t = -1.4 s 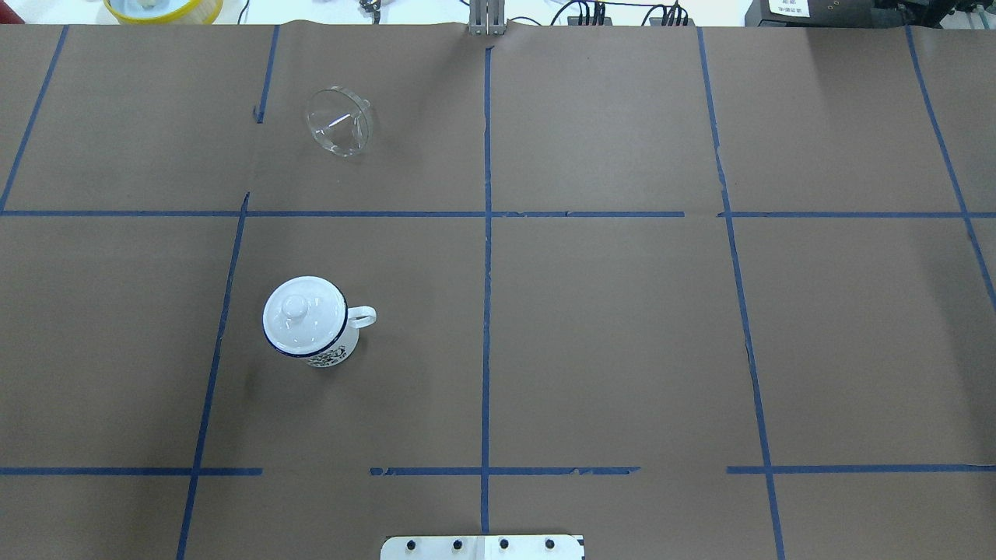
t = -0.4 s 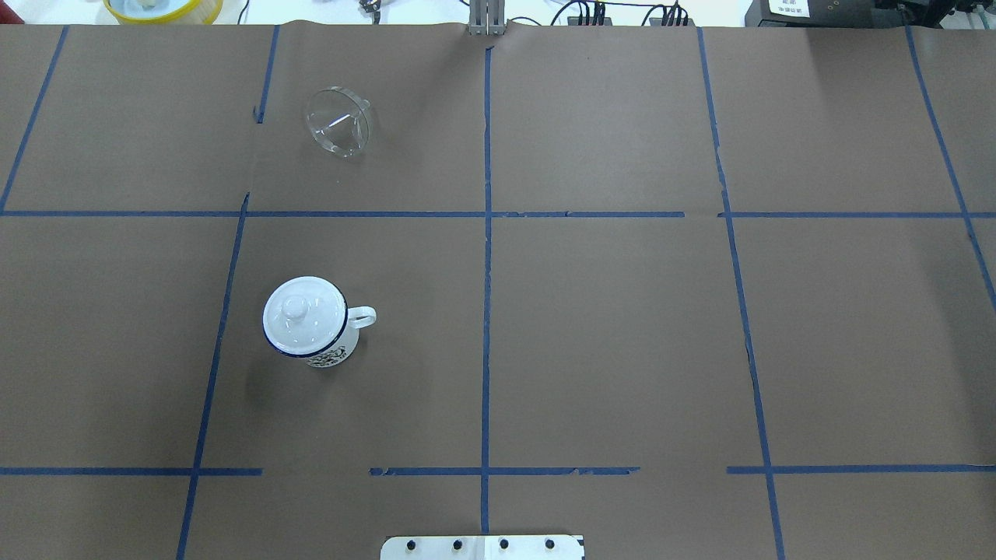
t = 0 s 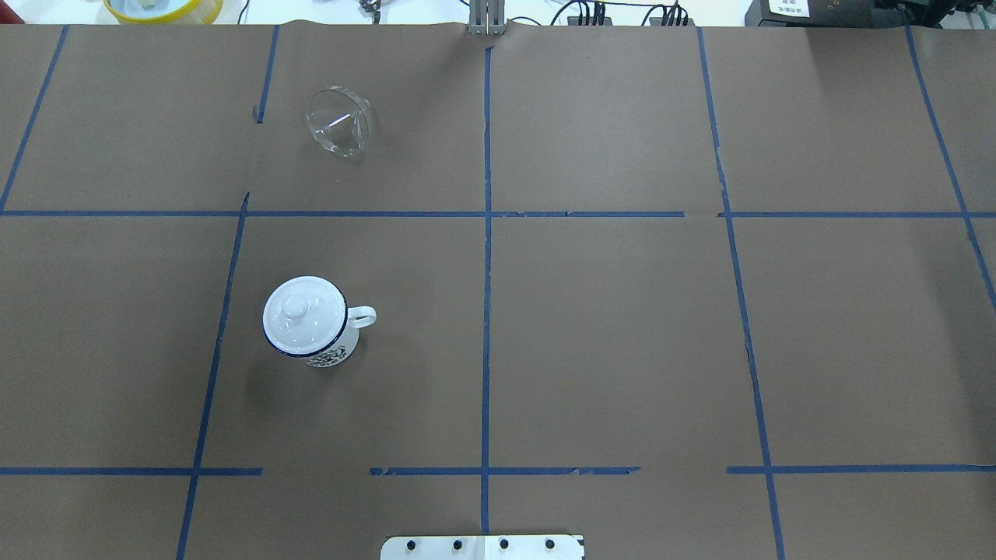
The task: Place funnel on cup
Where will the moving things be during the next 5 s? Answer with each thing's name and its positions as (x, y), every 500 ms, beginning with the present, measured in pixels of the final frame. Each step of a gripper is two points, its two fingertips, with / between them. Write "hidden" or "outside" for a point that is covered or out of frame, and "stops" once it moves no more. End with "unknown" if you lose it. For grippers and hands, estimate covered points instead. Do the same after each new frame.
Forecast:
white enamel lid with knob: (303, 314) (303, 314) (303, 314) (303, 314) (303, 314) (303, 314) (304, 314) (308, 314) (260, 290) (196, 308) (186, 337)
robot's left gripper: outside outside (113, 229)/(176, 230) (239, 282)/(305, 273) (266, 296)/(328, 287) (270, 303)/(330, 295) (277, 308)/(328, 302) (291, 306)/(316, 303) (246, 278)/(274, 275) (147, 301)/(175, 303) (173, 338)/(197, 340)

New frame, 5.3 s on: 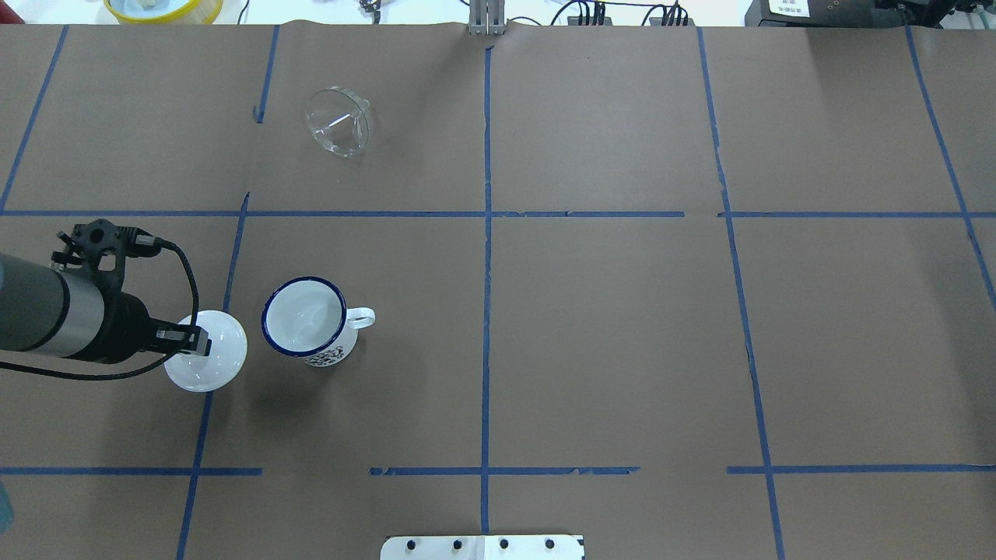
white enamel lid with knob: (205, 350) (214, 361) (222, 372) (229, 381) stops
robot's left gripper: (195, 357)/(218, 359) (207, 374)/(228, 376) (204, 372)/(232, 375) (160, 302)/(219, 302) (203, 209)/(256, 183) (290, 135)/(324, 91) (320, 116)/(348, 72) (337, 119)/(361, 83) (355, 94)/(356, 92) (371, 58)/(372, 56) (362, 79)/(364, 77)

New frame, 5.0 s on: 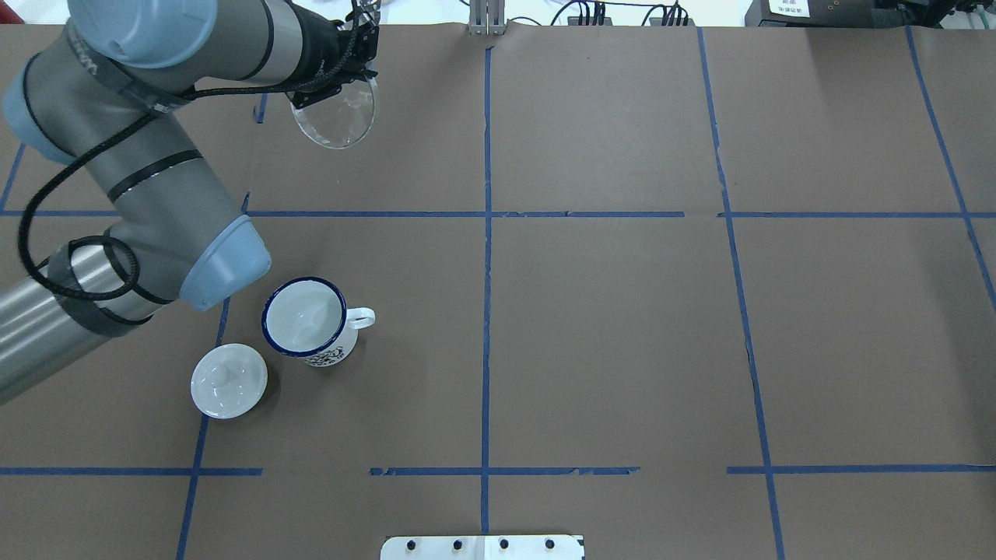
clear glass funnel: (335, 107) (289, 173) (268, 241) (295, 289) (300, 299) (300, 308) stops
robot's left gripper: (362, 79)/(364, 77) (313, 162)/(316, 161) (313, 252)/(316, 251) (336, 284)/(339, 283) (339, 299)/(342, 299) (337, 305)/(341, 305) (317, 298)/(355, 298) (169, 228)/(233, 245) outside outside outside

